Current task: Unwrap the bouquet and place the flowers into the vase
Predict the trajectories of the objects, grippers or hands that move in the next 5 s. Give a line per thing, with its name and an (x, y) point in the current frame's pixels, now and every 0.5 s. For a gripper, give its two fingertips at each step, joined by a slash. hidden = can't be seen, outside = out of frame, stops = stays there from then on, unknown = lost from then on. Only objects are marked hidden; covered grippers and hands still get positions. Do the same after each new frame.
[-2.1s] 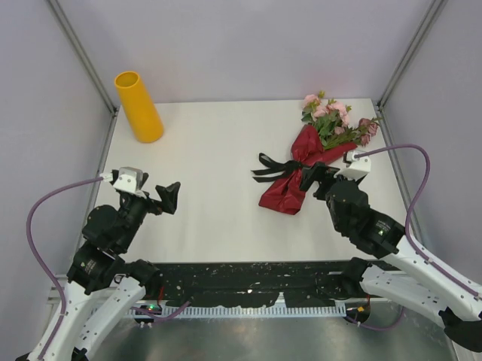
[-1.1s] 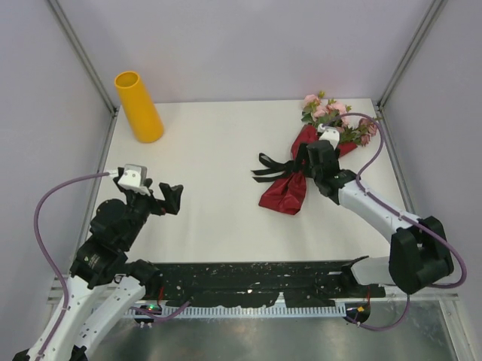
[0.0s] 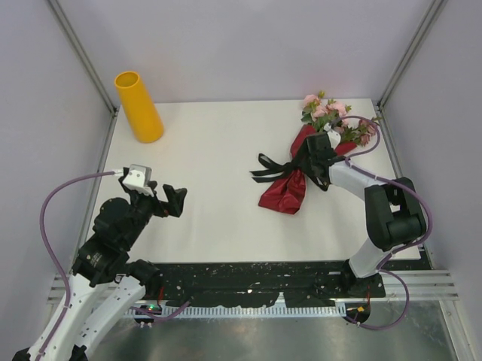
pink flower bouquet in red wrapping: (313, 151) (307, 155) (298, 162) (287, 171) stops
black ribbon with gold lettering: (284, 169) (278, 175) (270, 185) (263, 200) stops
robot's left gripper: (158, 182)/(186, 188) (157, 182)/(185, 188) (174, 191)/(197, 195) (185, 204)/(206, 205) (167, 197)/(191, 202) (148, 203)/(176, 207) (142, 203)/(170, 205) stops
robot's right gripper: (295, 162)/(312, 170) (285, 170)/(296, 174) (276, 185)/(282, 185) (276, 194)/(292, 195) (255, 200)/(268, 189) (245, 219)/(248, 203) (248, 224)/(249, 211) (246, 215)/(246, 215) (243, 207)/(243, 207) (247, 212)/(248, 200) (256, 214)/(257, 202)

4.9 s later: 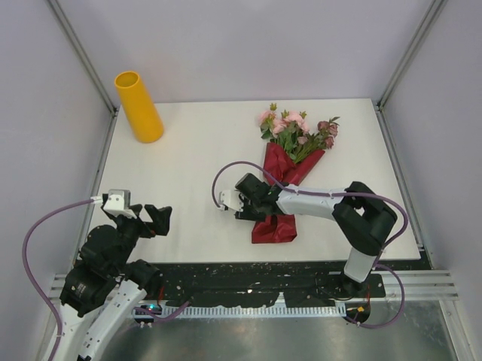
pink flower bouquet in red wrapping: (288, 171) (288, 171) (288, 171) (288, 171) (287, 171) (287, 173) (288, 174) (289, 174) (297, 174) stops
black ribbon with gold lettering: (265, 202) (265, 202) (264, 200) (263, 197) (264, 196) (264, 197) (265, 198) (267, 197) (280, 195) (288, 199) (283, 197)
robot's left gripper: (142, 204)/(170, 206) (142, 204)/(170, 206) (162, 205)/(186, 206) (192, 206)/(209, 204) (214, 208)/(225, 204) (226, 208)/(235, 203) (232, 205)/(240, 200) (239, 201)/(240, 201) (228, 203)/(228, 203) (241, 191)/(251, 190) (259, 196)/(274, 201)
robot's right gripper: (255, 215)/(256, 203) (258, 205)/(258, 205) (256, 199)/(256, 199) (267, 191)/(267, 191) (272, 181)/(272, 180) (275, 182)/(275, 182) (276, 182)/(276, 182) (277, 183)/(277, 183) (307, 165)/(307, 165) (296, 166)/(296, 166) (292, 170)/(292, 170)

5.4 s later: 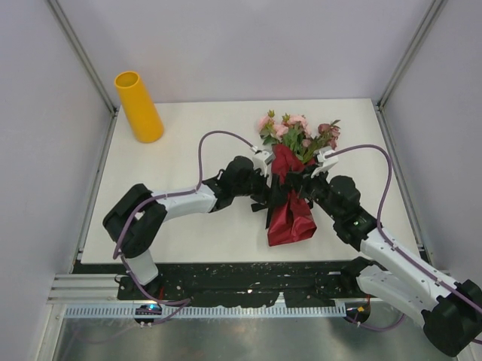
pink flower bouquet in red wrapping: (295, 175) (295, 178) (295, 179) (296, 180) (298, 183) (299, 184) (293, 179) (287, 178) (284, 179) (287, 180) (289, 181)
black ribbon with gold lettering: (280, 196) (280, 200) (280, 202) (282, 204) (284, 206) (286, 206) (285, 198) (284, 194) (287, 193) (294, 194) (288, 196)
robot's left gripper: (272, 191)/(286, 198) (265, 187)/(277, 195) (271, 187)/(281, 195) (272, 192)/(281, 199) (280, 196)/(290, 204) (284, 201)/(289, 206) (273, 200)/(273, 200) (250, 205)/(250, 205) (239, 203)/(239, 203) (237, 205)/(237, 205) (234, 204)/(234, 204)
robot's right gripper: (288, 173)/(288, 173) (289, 177)/(289, 177) (290, 178)/(290, 178) (291, 178)/(291, 178) (291, 179)/(292, 179) (292, 179)/(292, 179) (305, 173)/(305, 173) (331, 161)/(331, 161) (357, 159)/(357, 159) (398, 158)/(398, 158) (391, 159)/(391, 159)

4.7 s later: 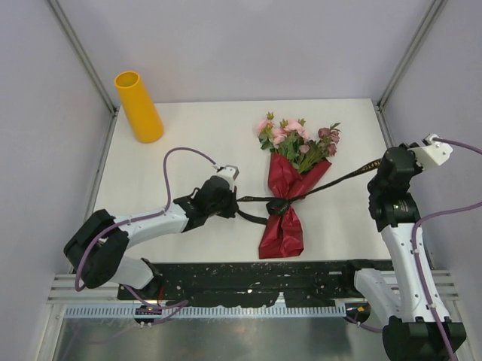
pink flower bouquet in red wrapping: (291, 182) (286, 180) (282, 178) (280, 178) (277, 177) (277, 177) (277, 177) (277, 177) (277, 176) (277, 175) (281, 174)
black ribbon with gold lettering: (297, 197) (279, 194) (263, 194) (254, 196) (251, 196) (254, 198) stops
robot's left gripper: (237, 206)/(237, 206) (216, 186)/(217, 186) (165, 182)/(165, 182) (131, 180)/(131, 180) (135, 188)/(148, 177) (186, 203)/(198, 200) (216, 234)/(224, 233) (224, 245)/(231, 244) (223, 242)/(230, 241) (222, 240)/(230, 239) (222, 237)/(231, 236)
robot's right gripper: (405, 153)/(406, 153) (386, 165)/(386, 165) (389, 166)/(389, 166) (390, 166)/(390, 166) (364, 158)/(376, 167) (304, 163)/(318, 166) (258, 190)/(265, 186) (252, 200)/(258, 196) (254, 205)/(260, 201) (258, 201)/(258, 201) (260, 192)/(260, 192)

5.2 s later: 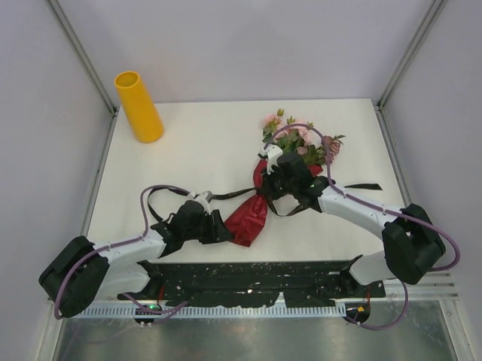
pink flower bouquet in red wrapping: (282, 174) (288, 173) (290, 174) (290, 175) (290, 175) (290, 175) (290, 175) (288, 172) (287, 169) (290, 169) (291, 171)
robot's right gripper: (262, 189)/(262, 189) (260, 180)/(261, 180) (259, 193)/(271, 188) (255, 198)/(266, 194) (255, 201)/(261, 199) (258, 197)/(260, 197) (253, 195)/(256, 195) (251, 192)/(253, 193) (250, 186)/(253, 186) (262, 185)/(263, 185) (268, 192)/(273, 190)

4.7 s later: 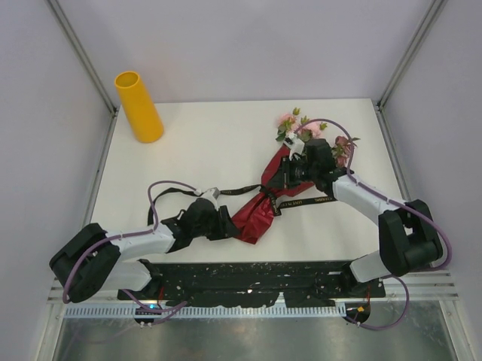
robot's right gripper: (267, 185)/(268, 185) (267, 193)/(273, 190) (266, 192)/(272, 188) (270, 190)/(271, 190) (271, 186)/(272, 185) (263, 188)/(269, 185) (262, 196)/(273, 191) (258, 198)/(265, 195) (252, 197)/(258, 196) (257, 181)/(260, 183) (266, 175)/(267, 175)

